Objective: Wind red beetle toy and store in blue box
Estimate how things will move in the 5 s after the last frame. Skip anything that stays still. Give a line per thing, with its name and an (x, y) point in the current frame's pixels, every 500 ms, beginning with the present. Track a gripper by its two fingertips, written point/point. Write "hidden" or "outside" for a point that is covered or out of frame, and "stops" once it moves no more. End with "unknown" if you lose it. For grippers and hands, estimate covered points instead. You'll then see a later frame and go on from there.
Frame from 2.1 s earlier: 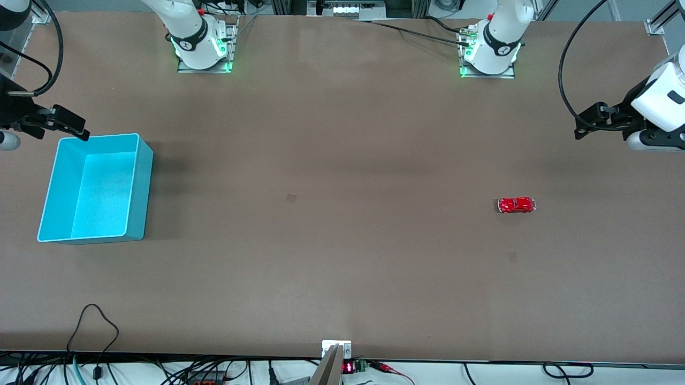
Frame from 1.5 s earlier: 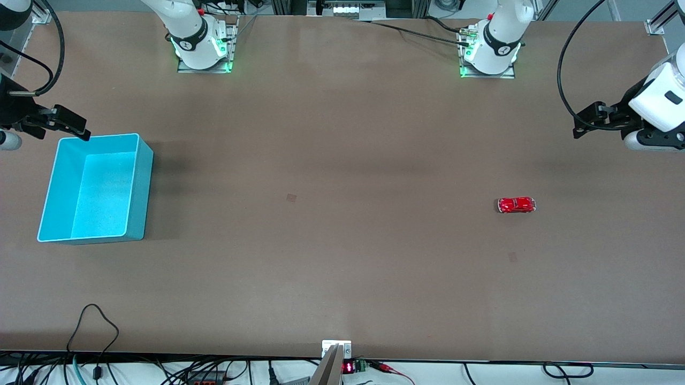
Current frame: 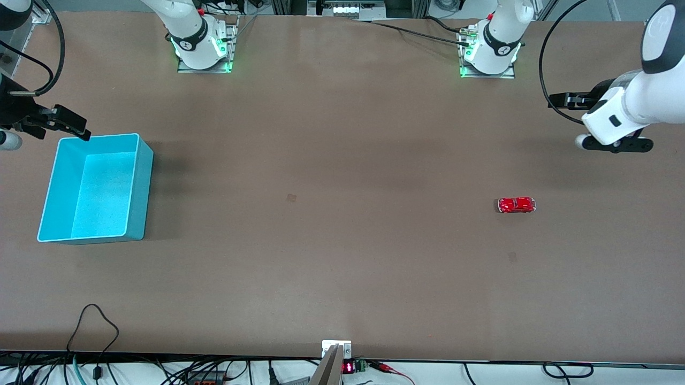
red beetle toy car: (516, 204) (516, 204) (516, 204) (516, 204) (516, 204) (517, 204) (521, 205) (534, 206) (552, 208) (543, 208) (465, 203)
robot's left gripper: (553, 103)/(591, 104) (530, 123)/(561, 136) (521, 152)/(541, 176) (520, 183)/(529, 208) (519, 187)/(527, 212) (519, 196)/(522, 208) (520, 197)/(522, 208) (553, 201)/(556, 213) (569, 202)/(572, 213) (563, 202)/(568, 226) (575, 186)/(581, 216)

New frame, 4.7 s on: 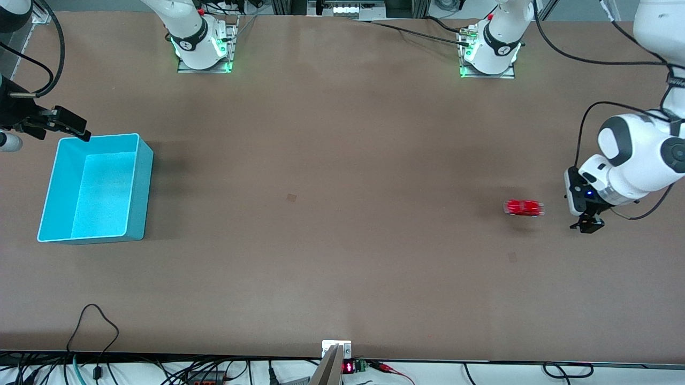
red beetle toy car: (524, 207) (421, 199) (292, 188) (201, 180) (171, 177) stops
robot's left gripper: (568, 197)/(573, 225) (577, 175)/(585, 207) (584, 145)/(599, 177) (566, 128)/(596, 153) (551, 129)/(588, 145) (548, 131)/(586, 144) (561, 141)/(600, 145) (562, 138)/(602, 140) (561, 134)/(601, 136) stops
robot's right gripper: (46, 136)/(87, 138) (46, 136)/(87, 138) (46, 136)/(87, 138) (46, 136)/(87, 138) (46, 136)/(87, 138) (46, 136)/(87, 138) (46, 136)/(87, 138) (48, 138)/(89, 140) (62, 145)/(105, 143) (83, 159)/(123, 158) (104, 172)/(140, 167)

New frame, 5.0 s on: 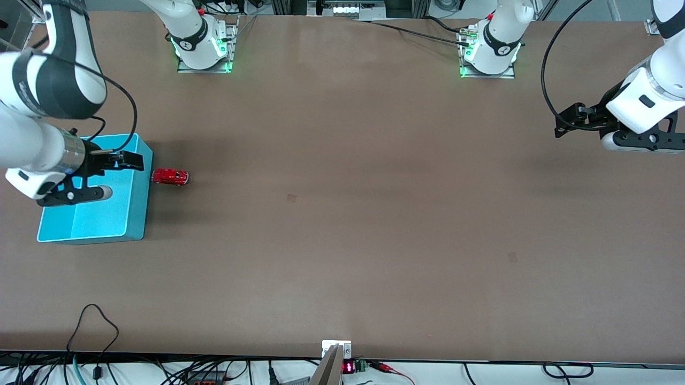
red beetle toy car: (170, 176) (170, 176) (170, 176) (170, 176) (170, 176) (169, 181) (149, 193) (109, 195) (87, 190) (96, 190) (104, 189)
robot's right gripper: (104, 172)/(140, 167) (122, 188)/(152, 173) (139, 191)/(155, 166) (159, 189)/(168, 163) (166, 187)/(174, 162) (173, 186)/(177, 173) (150, 204)/(156, 189) (98, 206)/(112, 195) (82, 194)/(96, 190) (100, 191)/(113, 189) (101, 197)/(117, 194)

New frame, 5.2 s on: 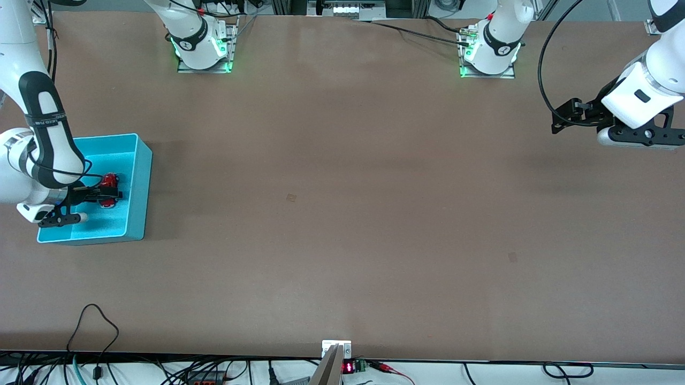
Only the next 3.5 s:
robot's right gripper: (97, 198)/(120, 195) (69, 195)/(96, 192) (61, 194)/(92, 188) (82, 160)/(118, 166) (40, 161)/(78, 164) (43, 137)/(82, 140) (52, 132)/(90, 135) (53, 128)/(92, 130)

